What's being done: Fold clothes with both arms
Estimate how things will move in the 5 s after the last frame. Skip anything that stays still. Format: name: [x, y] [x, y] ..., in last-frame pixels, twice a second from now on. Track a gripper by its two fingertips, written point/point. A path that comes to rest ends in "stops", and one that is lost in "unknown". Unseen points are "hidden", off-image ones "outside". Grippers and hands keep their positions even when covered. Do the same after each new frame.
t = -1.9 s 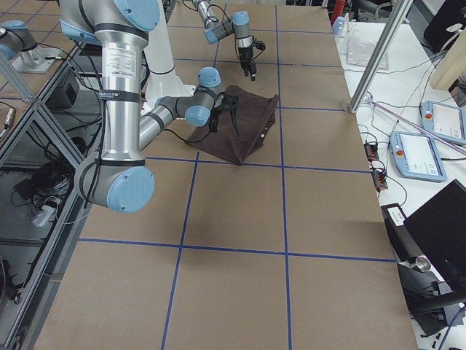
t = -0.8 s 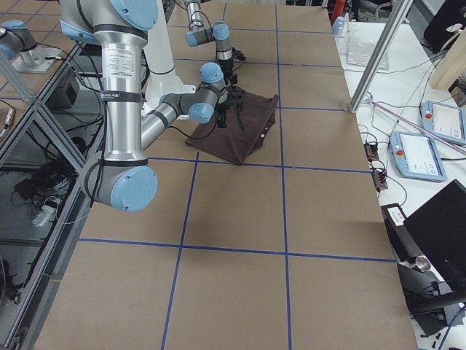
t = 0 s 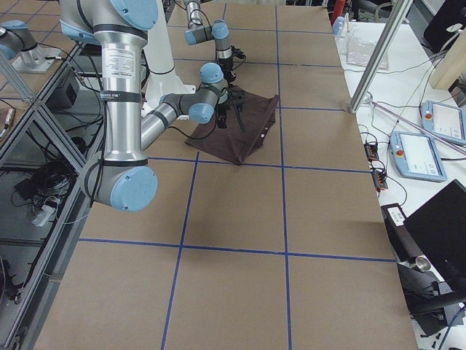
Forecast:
dark brown shirt: [235, 124] [245, 118] [255, 112] [261, 109] [264, 109] stops
robot's left gripper: [231, 86]/[231, 87] [238, 81]/[239, 81] [267, 77]/[267, 77] [296, 83]/[296, 84] [304, 87]/[304, 87] [305, 77]/[309, 83] [293, 62]/[296, 68] [284, 55]/[287, 61] stops
robot's right gripper: [228, 110]/[225, 127] [228, 111]/[225, 127] [229, 112]/[226, 128] [230, 112]/[227, 129] [231, 114]/[228, 131] [234, 114]/[231, 130] [238, 111]/[235, 125] [230, 110]/[227, 122] [224, 115]/[221, 126] [222, 119]/[219, 130] [221, 121]/[218, 131]

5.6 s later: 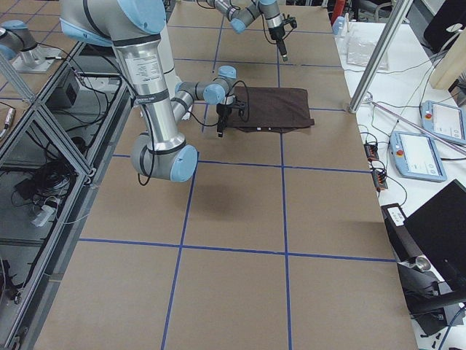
robot's left gripper: [283, 55]/[286, 61] [283, 55]/[286, 61] [283, 55]/[285, 61] [280, 55]/[282, 60] [267, 64]/[271, 69] [235, 80]/[241, 84] [221, 83]/[228, 88] [219, 84]/[226, 89] [217, 86]/[223, 90] [218, 87]/[223, 91] [221, 89]/[221, 89]
robot's right gripper: [224, 127]/[220, 137] [228, 123]/[225, 134] [242, 111]/[240, 122] [251, 107]/[250, 120] [250, 102]/[248, 116] [244, 93]/[241, 107] stops

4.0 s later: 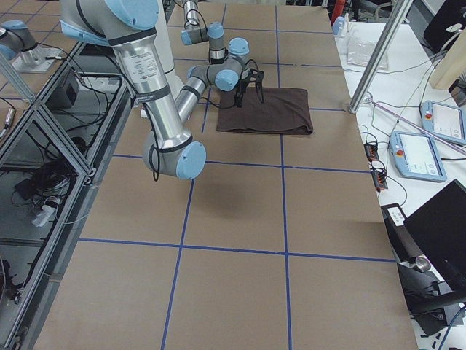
robot's left gripper: [217, 86]/[223, 90] [218, 87]/[223, 91] [221, 89]/[221, 89] [220, 84]/[220, 84] stops
robot's right gripper: [243, 93]/[239, 107] [243, 92]/[240, 106] [243, 92]/[239, 106] [242, 94]/[237, 108] [232, 97]/[225, 109] [223, 107]/[214, 118] [222, 117]/[213, 127] [221, 121]/[212, 131] [221, 122]/[212, 130] [219, 123]/[215, 127] [219, 120]/[218, 120]

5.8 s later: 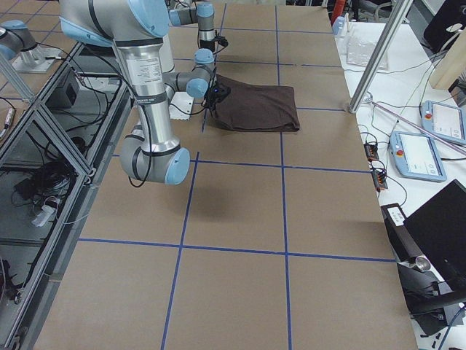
dark brown shirt: [253, 106] [251, 105] [255, 105] [264, 107] [267, 107] [270, 107] stops
robot's left gripper: [209, 75]/[209, 75] [204, 71]/[204, 71] [231, 69]/[231, 69] [258, 71]/[258, 71] [281, 77]/[281, 77] [293, 70]/[300, 74] [296, 52]/[300, 57] [304, 13]/[301, 22] outside outside outside
robot's right gripper: [213, 110]/[213, 110] [211, 105]/[211, 106] [241, 101]/[240, 101] [266, 106]/[266, 106] [289, 109]/[287, 111] [304, 107]/[295, 116] [313, 128]/[305, 142] [301, 169]/[301, 187] [272, 204]/[272, 227] [258, 215]/[256, 240] [250, 226]/[246, 252]

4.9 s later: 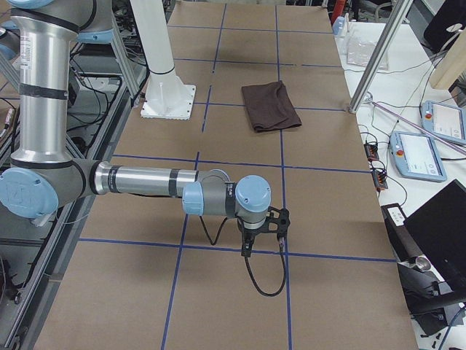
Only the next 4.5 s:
robot's right gripper: [252, 224]/[248, 249] [244, 232]/[242, 259] [248, 214]/[245, 241] [246, 217]/[244, 243] [248, 221]/[245, 248] stops

